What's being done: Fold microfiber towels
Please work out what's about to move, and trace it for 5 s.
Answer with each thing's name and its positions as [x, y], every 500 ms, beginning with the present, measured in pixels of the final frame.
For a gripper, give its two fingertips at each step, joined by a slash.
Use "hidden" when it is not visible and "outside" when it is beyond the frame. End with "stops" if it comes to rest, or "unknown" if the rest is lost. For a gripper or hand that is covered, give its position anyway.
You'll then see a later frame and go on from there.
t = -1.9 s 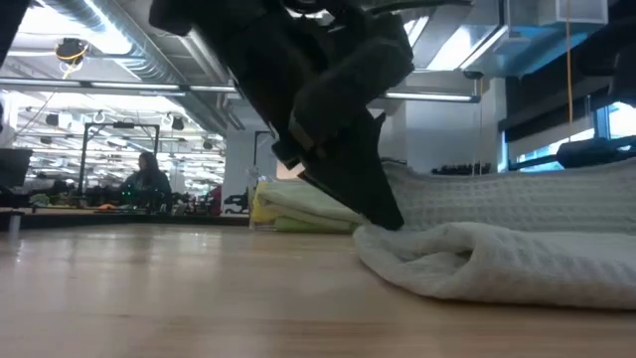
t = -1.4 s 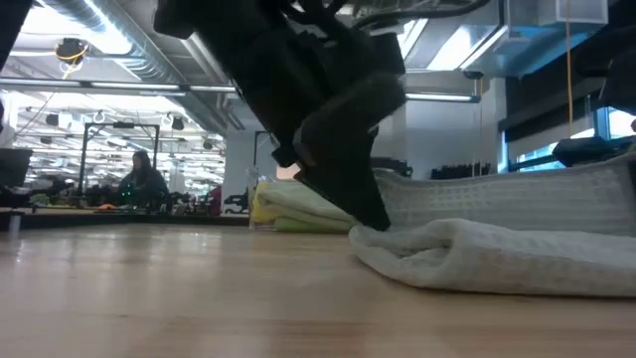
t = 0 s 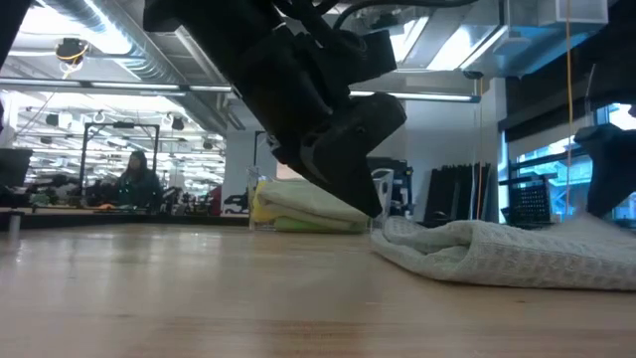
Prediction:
white waffle-weave towel: [517, 254] [517, 255] [517, 256] [517, 256] [517, 256] [517, 257] [517, 257] [512, 259] [505, 263] [506, 264] [512, 262]
robot's left gripper: [371, 209]/[377, 212] [457, 136]/[464, 136] [479, 98]/[488, 95] [499, 101]/[507, 97] [366, 173]/[366, 179] [271, 184]/[272, 189] [296, 172]/[300, 176] [298, 173]/[301, 177] [316, 165]/[319, 170] [374, 147]/[370, 157] [375, 204]/[359, 222]
robot's right gripper: outside/[602, 211] outside outside/[620, 130] outside [566, 246]/[491, 193] [516, 280]/[455, 214] [471, 297]/[450, 242] [457, 275]/[454, 265] [530, 334]/[521, 326] outside/[629, 148] outside

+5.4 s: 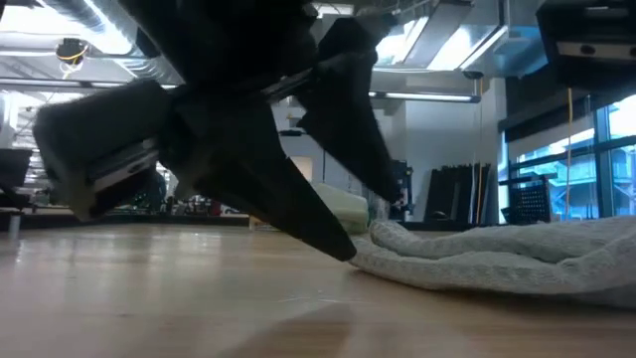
white waffle-weave towel: [517, 261] [539, 241] [543, 228] [546, 215] [567, 172] [527, 177] [463, 162] [442, 130] [477, 120] [476, 190] [457, 207]
robot's left gripper: [392, 201]/[348, 251] [431, 218]/[385, 284] [433, 219]/[400, 271] [419, 248]/[407, 264] [517, 134]/[517, 134] [433, 134]/[433, 134] [363, 129]/[363, 129] [357, 74]/[357, 74] outside [357, 158]/[357, 158] [367, 180]/[367, 180]
robot's right gripper: outside outside/[634, 172] [616, 135]/[600, 129] outside outside [565, 107]/[561, 102] [457, 71]/[456, 67] [456, 45]/[457, 42] outside [490, 133]/[491, 131] [474, 148]/[475, 145]

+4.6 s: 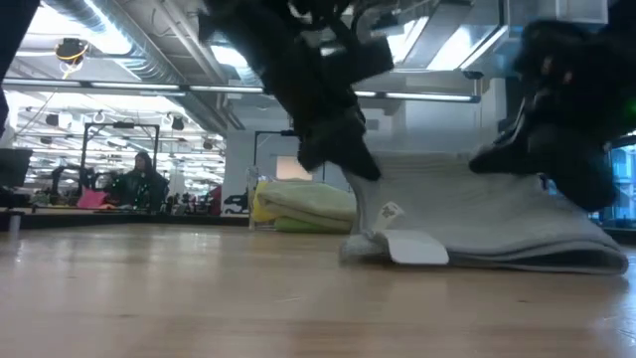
white waffle-weave towel: [472, 217] [452, 204] [461, 209] [482, 207] [495, 199] [512, 174] [518, 184] [529, 202] [534, 230] [534, 258] [532, 261]
robot's left gripper: [368, 180]/[368, 180] [364, 177]/[364, 177] [367, 179]/[367, 179] [385, 145]/[385, 145] [387, 148]/[387, 148] [386, 142]/[386, 142] [410, 107]/[410, 107] [432, 149]/[432, 149] [466, 180]/[467, 181] [420, 216]/[423, 232] [414, 46]/[418, 44]
robot's right gripper: [489, 165]/[489, 162] [467, 149]/[469, 145] [470, 158]/[470, 155] [508, 146]/[507, 141] [505, 131]/[503, 125] [527, 29]/[524, 21] [624, 95]/[615, 87] outside outside outside outside

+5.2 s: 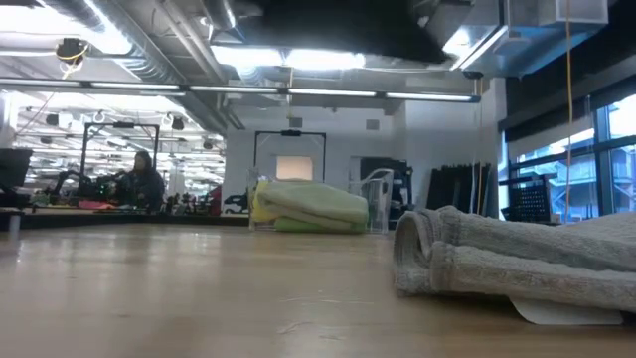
white waffle-weave towel: [532, 261] [532, 261] [532, 261] [532, 261] [520, 267] [496, 279] [463, 269] [415, 196] [374, 141] [353, 158] [332, 175]
robot's left gripper: [433, 64]/[440, 68] [503, 59]/[516, 0] [489, 47]/outside [450, 97]/[466, 61] [451, 91]/[467, 52] [451, 90]/[467, 51] [451, 91]/[467, 52] [397, 53]/[412, 22] [356, 32]/[373, 12] [346, 57]/[360, 45] [332, 87]/[349, 81]
robot's right gripper: outside outside [625, 141]/[593, 190] outside outside outside outside [564, 226]/[560, 228] [378, 75]/[376, 77] [315, 102]/[314, 102] [340, 158]/[339, 158]

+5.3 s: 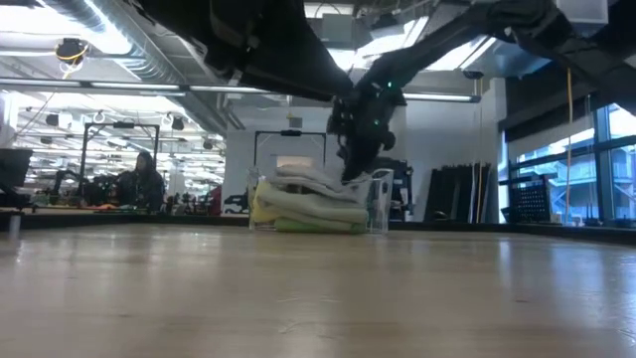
white waffle-weave towel: [320, 185] [332, 186] [331, 186] [332, 190] stops
robot's left gripper: [333, 95]/[350, 91] [331, 116]/[347, 113] [327, 123]/[343, 120] [327, 122]/[342, 120] [327, 122]/[342, 120] [340, 92]/[357, 87] [299, 22]/[306, 11] [290, 62]/[297, 55] [244, 58]/[246, 50] [235, 88]/[237, 80] [203, 106]/[206, 99]
robot's right gripper: [344, 179]/[342, 180] [351, 194]/[349, 196] [349, 171]/[344, 172] [318, 132]/[315, 133] [315, 201]/[315, 201] [310, 148]/[310, 148] [360, 147]/[360, 148] [353, 125]/[353, 126] [363, 88]/[363, 88] [416, 64]/[416, 64] [445, 88]/[444, 88]

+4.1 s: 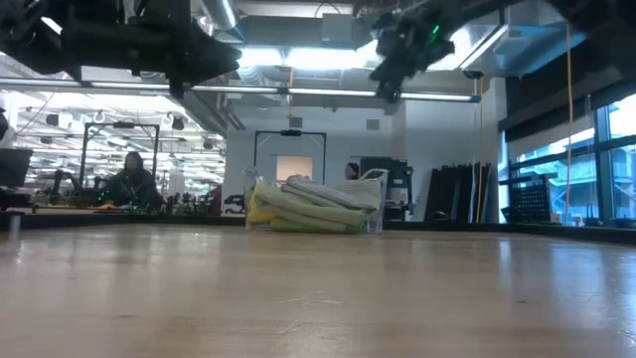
robot's left gripper: [241, 63]/[244, 55] [226, 87]/[228, 79] [203, 105]/[206, 97] [199, 113]/[202, 106] [177, 113]/[178, 106] [171, 89]/[169, 81] stops
robot's right gripper: [370, 76]/[370, 76] [425, 74]/[425, 74] [447, 95]/[447, 95] [461, 107]/[460, 108] [468, 124]/[468, 124] [470, 107]/[469, 107] stops

